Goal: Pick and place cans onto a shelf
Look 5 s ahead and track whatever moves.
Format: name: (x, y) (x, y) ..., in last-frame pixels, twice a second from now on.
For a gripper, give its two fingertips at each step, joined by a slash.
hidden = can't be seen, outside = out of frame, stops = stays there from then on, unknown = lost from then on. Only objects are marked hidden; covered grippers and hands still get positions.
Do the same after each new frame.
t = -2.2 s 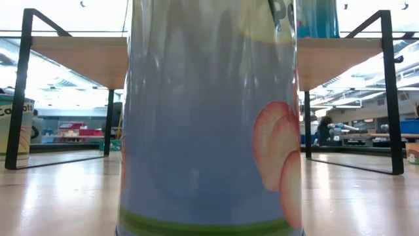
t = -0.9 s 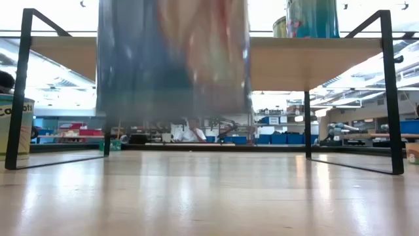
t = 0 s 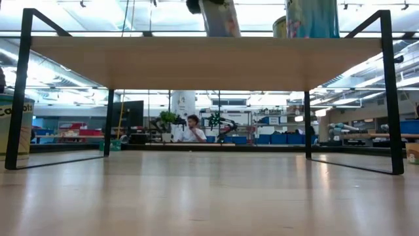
peaches can: (220, 16) (230, 24) (238, 34) (240, 36) stops
black gripper: (223, 3)/(200, 12) (236, 15)/(212, 22) (245, 26)/(221, 29) (250, 19)/(225, 28) (254, 13)/(228, 26) outside outside outside outside outside outside

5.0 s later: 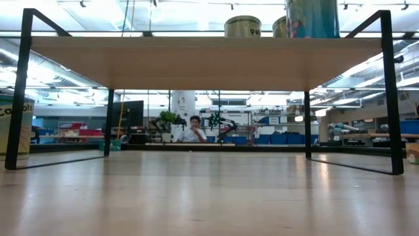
black gripper: outside (17, 47)/(24, 45) (14, 62)/(22, 61) (12, 77)/(21, 77) (9, 92)/(20, 93) (1, 90)/(17, 96) (10, 95)/(20, 95) (20, 97)/(33, 92) (21, 98)/(41, 96) (18, 87)/(38, 87) (16, 67)/(31, 65)

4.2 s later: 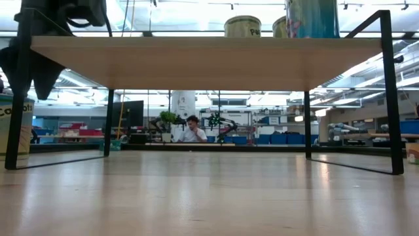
yellow carrots can: (7, 127) (4, 129) (2, 131) (10, 138) (51, 138) (72, 138) (66, 138) (50, 138) (18, 138) (6, 138) (12, 138)
black gripper: (20, 100)/(43, 100) (18, 79)/(35, 78) (16, 58)/(28, 56) (22, 43)/(38, 43) (25, 72)/(37, 73) (36, 94)/(47, 94) (60, 108)/(74, 100) (63, 121)/(78, 111) (35, 134)/(49, 127) (26, 136)/(42, 131) (37, 123)/(54, 119)

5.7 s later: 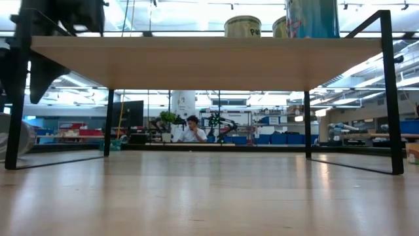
peaches can: (243, 38) (243, 38) (243, 38) (243, 38) (247, 38) (262, 38) stops
yellow carrots can: (9, 138) (4, 138) (11, 138) (63, 138) (99, 138) (108, 138) (110, 138) (113, 138) stops
wooden shelf with black frame: (208, 75) (208, 75) (208, 75) (208, 75) (214, 75) (232, 75) stops
blue can: (312, 7) (312, 7) (312, 7) (313, 7) (318, 6) (336, 6) stops
yellow-green can: (293, 38) (293, 38) (293, 38) (293, 38) (297, 38) (312, 37) stops
black gripper: (14, 105)/(34, 104) (9, 105)/(31, 107) (1, 112)/(33, 116) (0, 117)/(50, 120) (18, 120)/(67, 116) (49, 104)/(85, 102) (56, 97)/(74, 95) (65, 111)/(78, 108) (68, 123)/(80, 117) (62, 130)/(77, 124) (54, 127)/(71, 120)

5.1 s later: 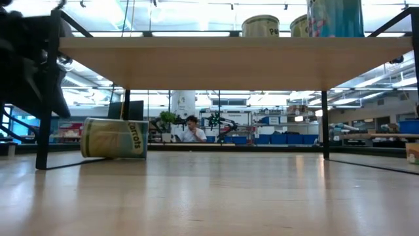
yellow carrots can: (114, 138) (114, 138) (120, 139) (127, 139) (135, 140) (135, 140) (134, 140) (132, 139) (119, 132) (97, 121) hidden
wooden shelf with black frame: (230, 75) (230, 75) (230, 75) (230, 75) (230, 75) (231, 75) (234, 75) (234, 75) (235, 75) (236, 75) (240, 75)
blue can: (335, 6) (335, 6) (335, 6) (335, 6) (335, 6) (335, 6) (338, 6) (338, 6) (338, 6) (339, 6) (344, 6)
black gripper: (52, 125)/(69, 117) (57, 116)/(73, 116) (76, 116)/(89, 115) (97, 118)/(106, 115) (118, 120)/(123, 115) (122, 131)/(126, 122) (124, 139)/(122, 127) (118, 149)/(117, 136) (102, 143)/(103, 129) (77, 129)/(84, 115) outside

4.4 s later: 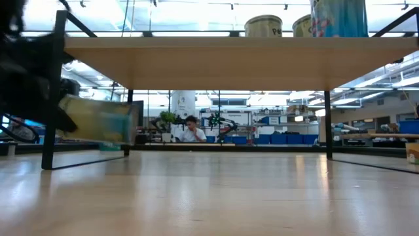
peaches can: (264, 38) (267, 38) (271, 38) stops
yellow carrots can: (97, 121) hidden hidden hidden hidden hidden hidden hidden hidden (283, 3) (292, 3)
wooden shelf with black frame: (235, 75) (239, 75) (244, 75) stops
blue can: (338, 6) (343, 6) (348, 6) stops
yellow-green can: (314, 37) (317, 37) (321, 37) stops

